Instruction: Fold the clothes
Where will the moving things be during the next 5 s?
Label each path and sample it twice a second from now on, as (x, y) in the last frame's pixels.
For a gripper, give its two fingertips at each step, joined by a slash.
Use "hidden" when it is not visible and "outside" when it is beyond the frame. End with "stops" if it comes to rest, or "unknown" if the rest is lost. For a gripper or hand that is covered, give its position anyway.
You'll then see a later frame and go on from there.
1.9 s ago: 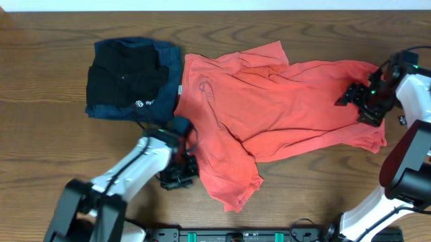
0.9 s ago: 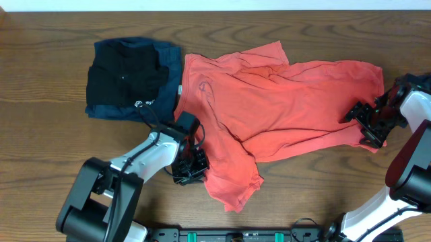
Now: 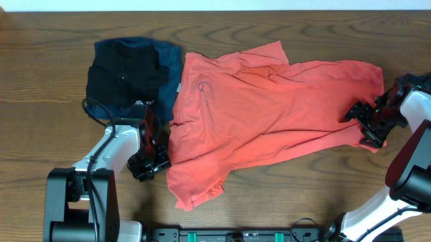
coral red t-shirt: (264, 114) (264, 114) (264, 114) (264, 113) (265, 113) (265, 112) (265, 112) (266, 112) (266, 112) (276, 120) (287, 128)
robot's left gripper: (156, 176)/(170, 169) (168, 188)/(173, 185) (171, 175)/(171, 175) (132, 167)/(151, 161) (157, 191)/(172, 184) (167, 185)/(175, 180) (167, 188)/(168, 188) (162, 174)/(162, 174) stops
robot's right gripper: (340, 121)/(359, 141) (340, 121)/(360, 141) (340, 121)/(360, 140) (340, 121)/(359, 140) (340, 121)/(360, 140) (340, 121)/(360, 140) (340, 121)/(360, 140) (365, 128)/(381, 149) (376, 146)/(376, 146) (428, 137)/(428, 137) outside

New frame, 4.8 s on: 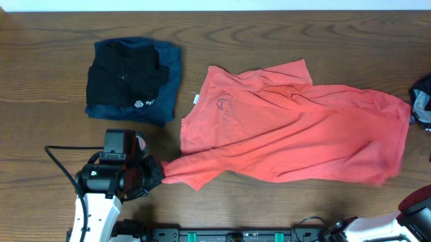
coral red t-shirt: (287, 128) (286, 128) (286, 128) (286, 128) (286, 128) (286, 128) (286, 128) (286, 120) (288, 120) (275, 103) (277, 97)
robot's left gripper: (162, 173)/(162, 173) (162, 173)/(162, 173) (161, 173)/(162, 173) (161, 173)/(161, 173) (161, 174)/(161, 173) (161, 174)/(161, 173) (161, 173)/(162, 172) (165, 164)/(165, 163) (167, 145)/(168, 145) (113, 83)/(114, 83) (114, 48)/(115, 48)
robot's right gripper: outside (400, 148)/(408, 162) (360, 129)/(368, 139) (363, 141)/(373, 152) (359, 139)/(367, 149) (363, 143)/(370, 151) (368, 149)/(368, 149) (422, 132)/(422, 132) (418, 127)/(418, 127) outside outside

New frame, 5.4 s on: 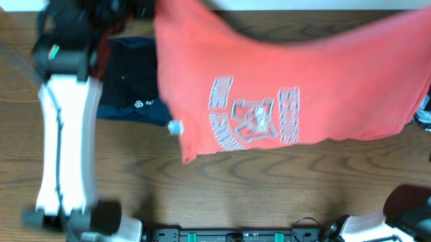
coral red t-shirt: (288, 85) (306, 12) (295, 59) (297, 73) (297, 81) (300, 88) (301, 89) (301, 90) (302, 91) (302, 89) (301, 84)
robot's left gripper: outside outside (178, 74)/(179, 74) (179, 107)/(179, 107) (176, 135)/(177, 135) (190, 120)/(190, 121) (189, 116)/(189, 116) (189, 116)/(189, 116) (188, 116)/(189, 116) (188, 117)/(189, 118) (191, 110)/(192, 110)
robot's right gripper: outside outside outside outside outside (428, 138)/(428, 138) (406, 142)/(415, 151) (394, 162)/(401, 172) (395, 169)/(395, 169) (417, 162)/(417, 162) (429, 144)/(429, 144)

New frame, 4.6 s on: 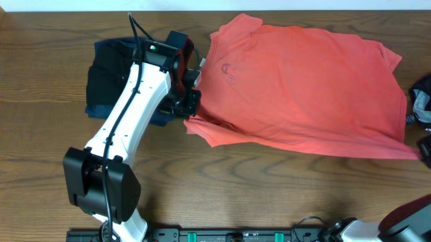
robot's left gripper: (188, 117)/(189, 117) (192, 106)/(193, 106) (196, 93)/(197, 93) (198, 96)/(199, 96) (197, 93)/(201, 94) (174, 99)/(204, 106) (195, 109)/(218, 113) (217, 128)/(234, 134) (224, 126)/(230, 128) (230, 125)/(231, 125) (239, 93)/(240, 94)
robot's right gripper: (426, 158)/(426, 158) (424, 140)/(424, 140) (417, 124)/(417, 124) (416, 114)/(416, 114) (405, 108)/(409, 114) (396, 113)/(409, 135) (381, 120)/(391, 136) (369, 114)/(380, 130) stops

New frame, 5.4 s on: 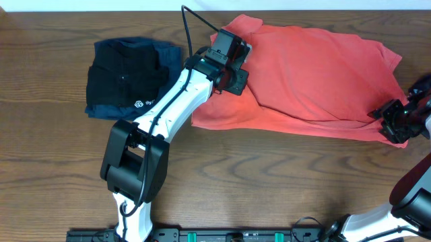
robot's left gripper: (240, 79)/(240, 80) (231, 75)/(252, 84) (224, 92)/(229, 94) (228, 86)/(241, 93) (233, 95)/(239, 98) (250, 97)/(251, 97) (228, 83)/(244, 91) (232, 86)/(244, 91) (235, 93)/(239, 95) (244, 94)/(247, 95) (246, 92)/(252, 96)

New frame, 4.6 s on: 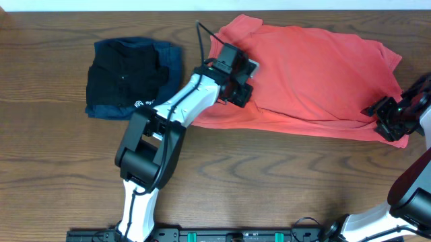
robot's left gripper: (249, 96)/(251, 97) (243, 92)/(251, 97) (227, 100)/(245, 111) (226, 101)/(235, 108) (230, 103)/(230, 103) (234, 86)/(234, 86) (228, 76)/(236, 85) (209, 92)/(220, 103) (198, 89)/(205, 95) (200, 93)/(208, 99) (208, 87)/(208, 87)

